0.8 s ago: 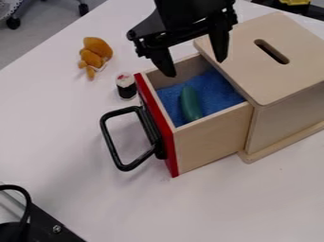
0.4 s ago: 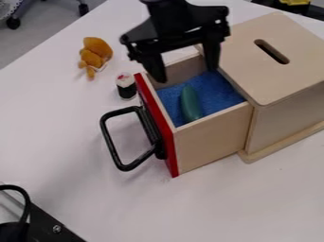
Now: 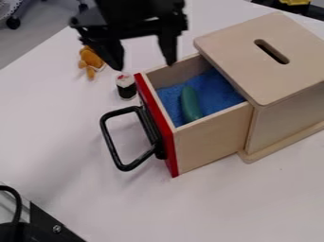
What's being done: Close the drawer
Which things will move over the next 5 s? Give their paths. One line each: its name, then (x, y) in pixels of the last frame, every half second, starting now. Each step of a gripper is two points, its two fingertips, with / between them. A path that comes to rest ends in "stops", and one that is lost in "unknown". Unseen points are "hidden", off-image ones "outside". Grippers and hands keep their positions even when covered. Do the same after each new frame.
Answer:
wooden drawer with red front and black handle: (188, 115) (188, 115) (188, 115) (188, 115) (192, 116) (201, 115) (225, 105) (244, 97) (254, 93) stops
green toy cucumber: (191, 105) (191, 105) (191, 105) (191, 105) (194, 105) (202, 105) (224, 98) hidden hidden hidden hidden
black robot gripper: (118, 70)/(171, 65) (116, 82)/(159, 87) (114, 94)/(147, 108) (111, 106)/(135, 130) (124, 111)/(144, 138) (142, 112)/(159, 139) (168, 101)/(187, 127) (192, 93)/(213, 120) (206, 92)/(229, 120) (205, 78)/(228, 105) (203, 63)/(226, 90)

